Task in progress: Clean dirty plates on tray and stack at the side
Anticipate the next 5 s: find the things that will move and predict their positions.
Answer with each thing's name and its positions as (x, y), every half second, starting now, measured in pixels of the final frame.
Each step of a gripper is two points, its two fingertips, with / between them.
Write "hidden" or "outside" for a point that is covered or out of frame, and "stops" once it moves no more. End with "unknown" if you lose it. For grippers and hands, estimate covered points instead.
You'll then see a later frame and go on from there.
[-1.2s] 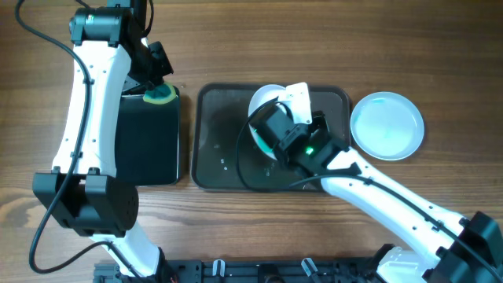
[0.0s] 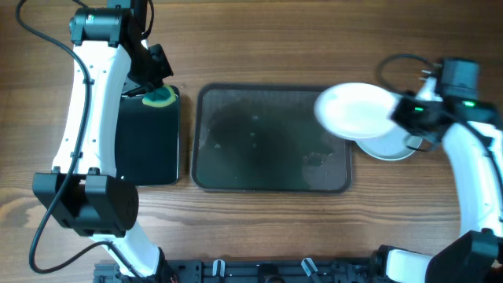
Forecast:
white plate: (357, 111) (372, 118) (387, 126) stops
green and yellow sponge: (160, 96) (156, 115) (152, 134) (145, 143) stops
robot's left gripper: (156, 86)/(156, 85) (156, 86)/(156, 85) (151, 125)/(151, 125) (135, 145)/(157, 139) (108, 108)/(150, 97) (109, 108)/(150, 97) (109, 108)/(150, 97) (109, 108)/(150, 97) (109, 108)/(150, 97) (120, 108)/(165, 106) (135, 143)/(177, 145)
robot's right gripper: (400, 116)/(400, 117) (414, 125)/(431, 139) (346, 116)/(366, 121) (344, 127)/(372, 134) (369, 129)/(411, 130) (379, 110)/(425, 108) (341, 152)/(381, 140) (346, 150)/(387, 141) stops

